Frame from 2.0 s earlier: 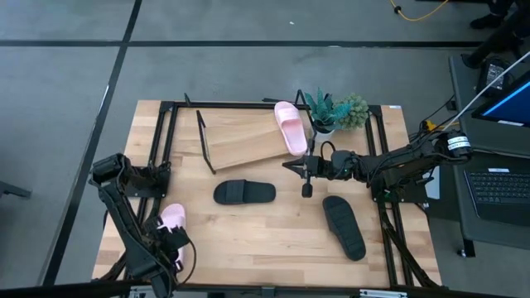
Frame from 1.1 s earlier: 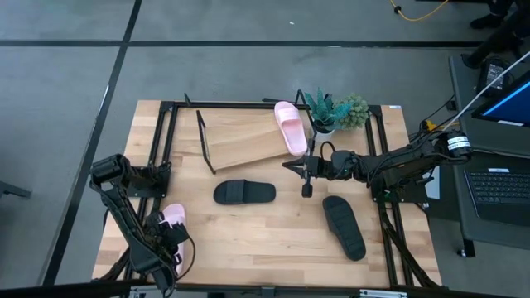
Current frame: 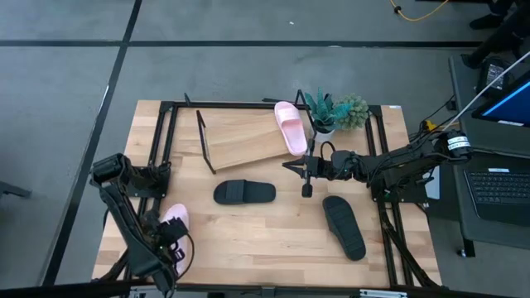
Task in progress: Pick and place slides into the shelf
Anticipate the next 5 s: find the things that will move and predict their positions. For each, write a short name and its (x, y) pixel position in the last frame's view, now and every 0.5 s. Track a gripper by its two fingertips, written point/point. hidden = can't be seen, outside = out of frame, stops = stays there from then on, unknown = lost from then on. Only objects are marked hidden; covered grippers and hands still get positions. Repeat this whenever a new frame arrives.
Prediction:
pink slide sandal: (176, 240) (190, 238) (207, 231) (218, 207) (226, 160) (237, 137) (249, 128) (256, 128) (262, 131) stops
robot's left gripper: (169, 227)/(170, 227) (183, 223)/(183, 223) (202, 216)/(202, 216) (213, 189)/(213, 189) (219, 148)/(219, 148) (228, 123)/(228, 123) (242, 115)/(242, 115) (252, 116)/(252, 116) (257, 123)/(257, 123) stops

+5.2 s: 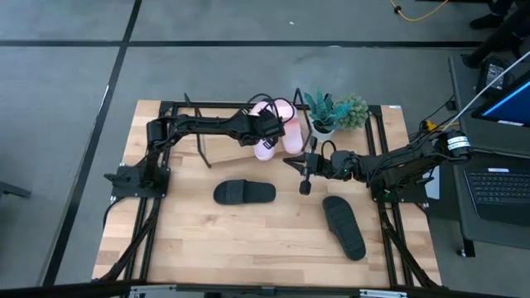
robot's left gripper: (259, 122)/(259, 122) (262, 122)/(264, 124) (264, 122)/(265, 124) (263, 120)/(267, 125) (268, 117)/(272, 123) (262, 119)/(266, 126) (261, 134)/(264, 141) (242, 152)/(244, 155) (227, 161)/(228, 162) (218, 169)/(218, 169) (214, 184)/(214, 184)
robot's right gripper: (283, 161)/(283, 160) (283, 161)/(283, 160) (283, 161)/(283, 160) (283, 161)/(283, 160) (283, 162)/(283, 160) (284, 164)/(284, 162) (284, 172)/(284, 171) (284, 177)/(284, 176) stops

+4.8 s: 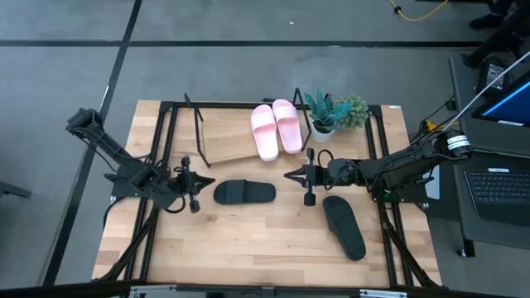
robot's left gripper: (215, 180)/(215, 180) (212, 193)/(212, 193) (212, 193)/(212, 194) (212, 194)/(212, 194) (213, 194)/(213, 194) (218, 192)/(218, 192) (218, 195)/(218, 195) (217, 195)/(217, 195) (217, 195)/(217, 195) (217, 195)/(217, 195) (215, 201)/(215, 201)
robot's right gripper: (284, 177)/(284, 176) (283, 176)/(283, 175) (283, 176)/(283, 175) (283, 176)/(283, 175) (283, 176)/(283, 175) (283, 176)/(283, 175) (283, 176)/(283, 175) (283, 176)/(283, 174) (279, 172)/(280, 171) (262, 178)/(262, 176) (251, 177)/(251, 176)

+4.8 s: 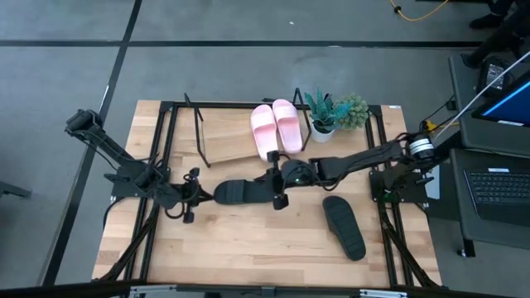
robot's right gripper: (254, 182)/(254, 181) (253, 178)/(252, 177) (253, 185)/(251, 181) (247, 196)/(243, 189) (244, 197)/(239, 191) (242, 194)/(237, 189) (239, 195)/(234, 190) (241, 194)/(237, 188) (241, 198)/(235, 192) (237, 197)/(233, 192) (237, 194)/(234, 191)

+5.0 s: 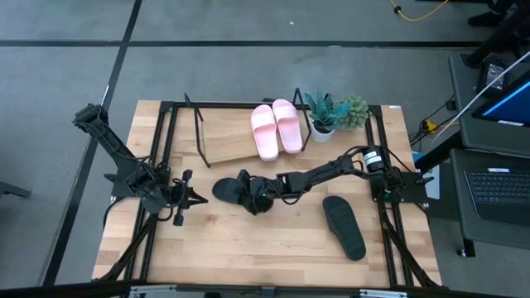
black slide sandal: (243, 193) (243, 192) (243, 192) (240, 185) (236, 165) (236, 146) (238, 136) stops
robot's right gripper: (237, 194)/(234, 191) (238, 196)/(235, 193) (237, 195)/(236, 193) (232, 183)/(232, 182) (232, 159)/(232, 158) (234, 132)/(235, 131) (237, 125)/(237, 125) (240, 125)/(240, 125) stops

